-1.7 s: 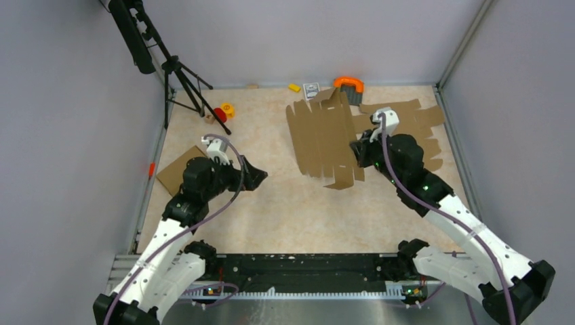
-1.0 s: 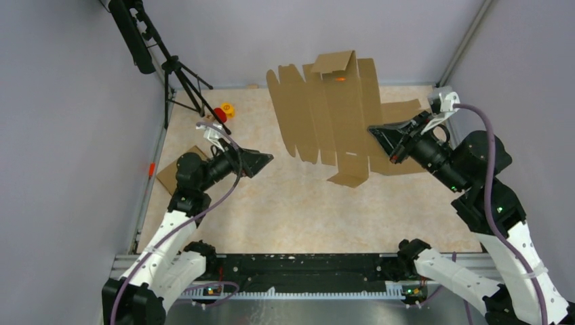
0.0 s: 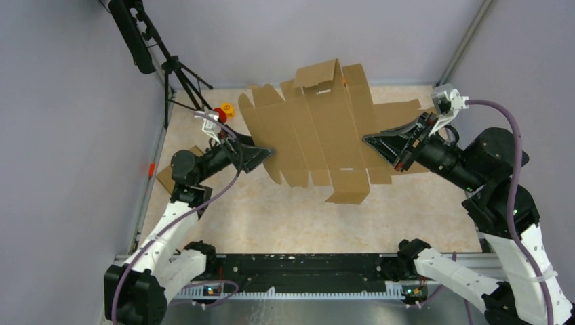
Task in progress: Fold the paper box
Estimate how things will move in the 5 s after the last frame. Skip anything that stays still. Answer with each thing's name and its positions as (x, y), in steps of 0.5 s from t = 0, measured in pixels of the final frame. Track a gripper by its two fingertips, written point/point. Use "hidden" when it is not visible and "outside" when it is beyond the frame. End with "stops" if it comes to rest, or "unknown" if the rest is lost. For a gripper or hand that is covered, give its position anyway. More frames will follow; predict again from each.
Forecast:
brown cardboard box blank: (316, 133) (307, 137) (304, 150) (307, 168) (310, 176) (309, 176) (307, 177) (306, 176) (305, 176) (305, 177) (306, 181)
robot's left gripper: (267, 140)/(273, 148) (270, 150)/(270, 152) (275, 159)/(275, 159) (287, 177)/(287, 177) (285, 183)/(285, 183) (284, 183)/(284, 183) (285, 184)/(285, 184) (286, 182)/(286, 182) (286, 181)/(286, 181) (286, 181)/(286, 181) (285, 186)/(285, 186)
robot's right gripper: (364, 134)/(364, 134) (364, 133)/(364, 133) (348, 150)/(349, 150) (341, 172)/(345, 172) (335, 186)/(354, 186) (336, 196)/(347, 197) (318, 208)/(324, 208) (316, 208)/(326, 212) (313, 202)/(322, 212) (306, 202)/(312, 212) (312, 196)/(315, 200)

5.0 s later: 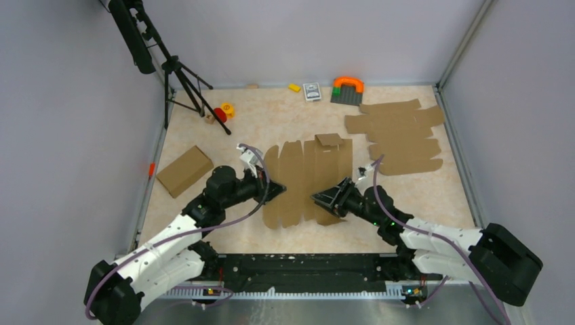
brown cardboard box blank: (306, 181) (308, 183) (307, 181) (309, 186) (310, 191) (312, 196) (309, 201) stops
robot's left gripper: (286, 187)/(286, 187) (286, 188)/(286, 188) (287, 187)/(287, 187) (288, 185)/(288, 185) (289, 193)/(289, 193) (285, 196)/(286, 196) (260, 183)/(277, 185) (296, 193)/(296, 193) (320, 189)/(320, 189) (339, 196)/(339, 196) (335, 205)/(335, 205)
robot's right gripper: (312, 195)/(315, 200) (313, 199)/(320, 205) (311, 208)/(323, 217) (309, 203)/(316, 213) (313, 202)/(318, 207) (312, 204)/(321, 207) (341, 206)/(357, 210) (349, 224)/(359, 229) (344, 220)/(351, 224) stops

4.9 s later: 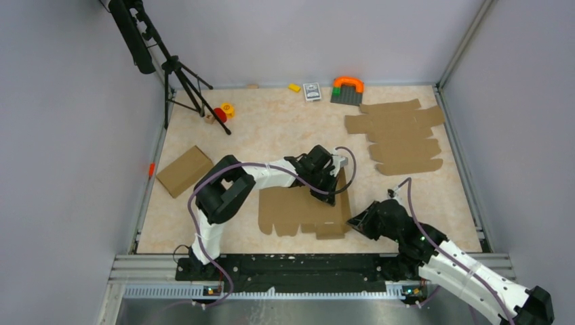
robot's left gripper: (334, 204)/(334, 204) (336, 207)/(336, 207) (336, 207)/(336, 207) (336, 207)/(336, 207) (336, 207)/(336, 207) (336, 207)/(336, 207) (336, 207)/(336, 207) (333, 209)/(333, 209) (326, 213)/(332, 217) (341, 214)/(346, 225) (339, 219)/(342, 230)

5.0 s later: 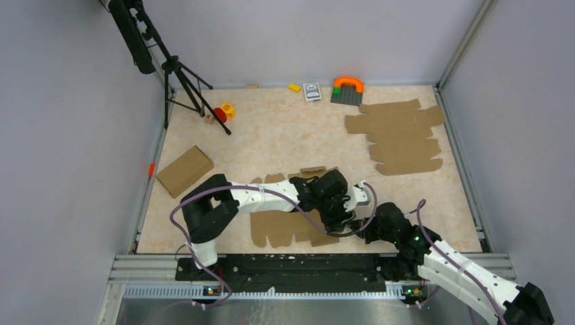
robot's left gripper: (339, 219)/(342, 230) (341, 226)/(341, 226) (345, 222)/(345, 222) (344, 218)/(344, 218) (340, 215)/(340, 215) (330, 195)/(330, 195) (322, 193)/(322, 193) (323, 193)/(323, 193) (326, 197)/(326, 197) stops
robot's right gripper: (348, 222)/(348, 224) (348, 223)/(348, 225) (353, 211)/(354, 230) (359, 208)/(366, 216) (351, 208)/(352, 209) (363, 215)/(363, 215) (354, 217)/(354, 217) (345, 211)/(345, 211) (346, 204)/(346, 204) (356, 199)/(356, 199) (366, 219)/(366, 219)

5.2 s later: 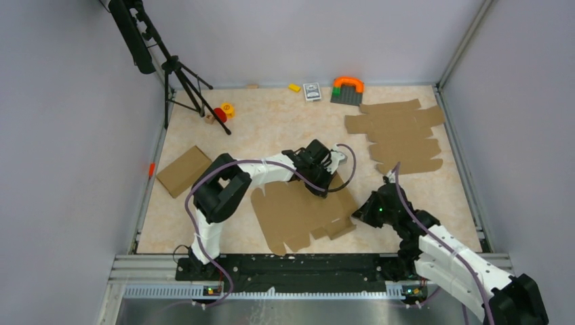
brown cardboard box blank: (302, 207) (301, 208) (302, 211) (302, 211) (302, 212) (303, 211) (305, 211) (304, 204) (302, 197) stops
robot's left gripper: (326, 197)/(326, 197) (326, 197)/(326, 197) (327, 197)/(327, 197) (327, 197)/(327, 197) (325, 197)/(325, 198) (324, 214)/(332, 229) (319, 219)/(333, 242) (322, 224)/(329, 234) (319, 214)/(323, 219) (316, 210)/(322, 217) (304, 207)/(317, 228)
robot's right gripper: (353, 214)/(353, 214) (350, 211)/(350, 211) (354, 200)/(354, 200) (354, 201)/(354, 201) (353, 200)/(353, 200) (353, 200)/(353, 200) (352, 201)/(352, 201) (351, 202)/(351, 202) (350, 202)/(350, 202) stops

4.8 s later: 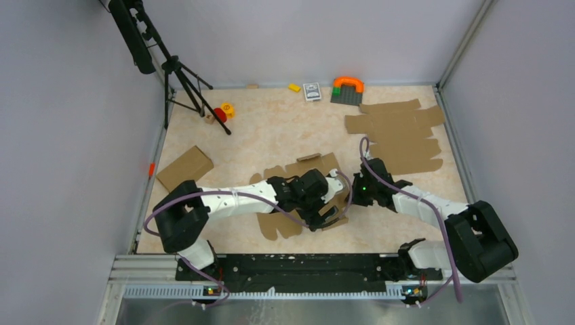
brown cardboard box blank: (299, 195) (299, 193) (299, 191) (299, 189) (299, 187) (298, 187) (299, 186) (301, 184) (302, 182) (303, 179) (305, 178)
robot's left gripper: (307, 205)/(321, 225) (304, 214)/(311, 226) (306, 215)/(309, 219) (310, 201)/(314, 207) (308, 198)/(314, 206) (304, 223)/(304, 223) (303, 220)/(303, 220) (302, 207)/(302, 207) (301, 200)/(301, 200) (301, 196)/(301, 196) (301, 193)/(305, 194)

